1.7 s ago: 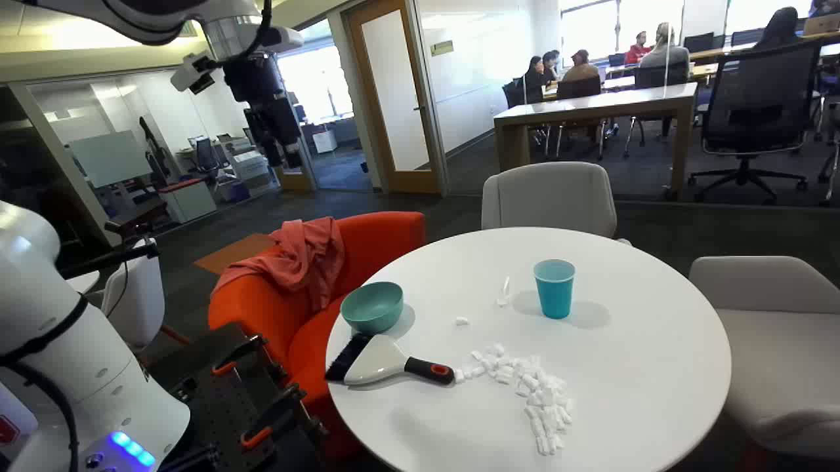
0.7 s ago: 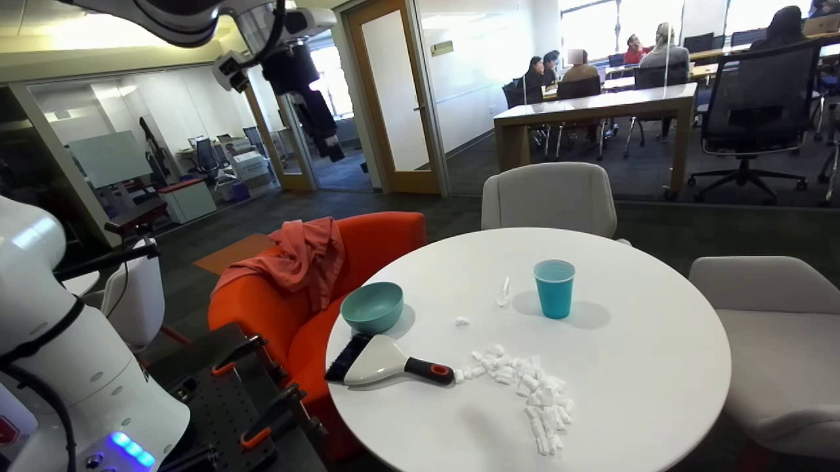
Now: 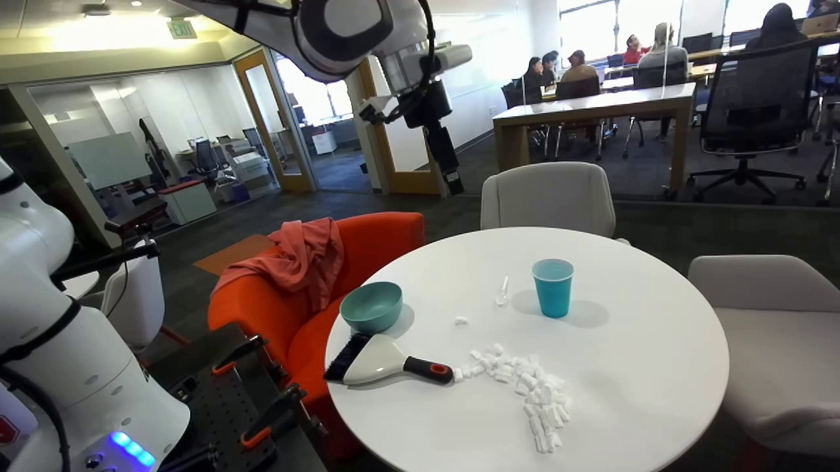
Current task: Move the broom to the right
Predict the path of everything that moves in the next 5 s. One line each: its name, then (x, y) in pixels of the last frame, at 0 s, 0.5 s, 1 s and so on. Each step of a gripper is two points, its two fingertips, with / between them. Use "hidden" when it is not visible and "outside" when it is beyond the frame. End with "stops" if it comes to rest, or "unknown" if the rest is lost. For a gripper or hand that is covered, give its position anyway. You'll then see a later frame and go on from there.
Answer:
gripper: (460, 192)/(451, 180) (464, 196)/(455, 184) (438, 263)/(441, 236) (422, 316)/(433, 286) (419, 322)/(430, 291) (412, 344)/(422, 312) (411, 363)/(420, 332) (409, 376)/(418, 346) (407, 385)/(415, 357) (410, 377)/(414, 364) (417, 369)/(417, 369)

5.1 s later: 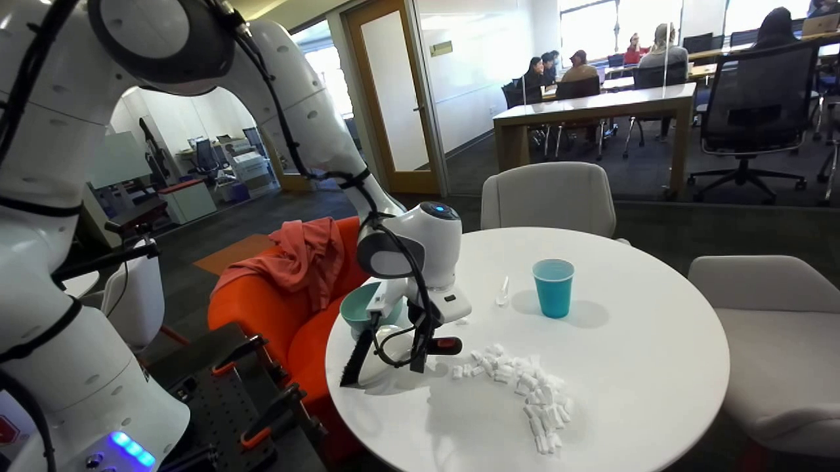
white hand broom with black and red handle: (394, 351) (403, 338) (433, 329) (460, 325) (481, 327) (541, 328) (585, 335) (600, 342) (601, 346) (602, 359) (602, 362)
gripper: (422, 365)/(422, 365) (431, 351)/(431, 351) (457, 340)/(457, 340) (492, 344)/(492, 344) (506, 346)/(506, 346) (572, 350)/(572, 350) (614, 361)/(614, 361) (628, 366)/(628, 366) (611, 372)/(619, 371) (611, 374)/(649, 367) (624, 351)/(673, 333)

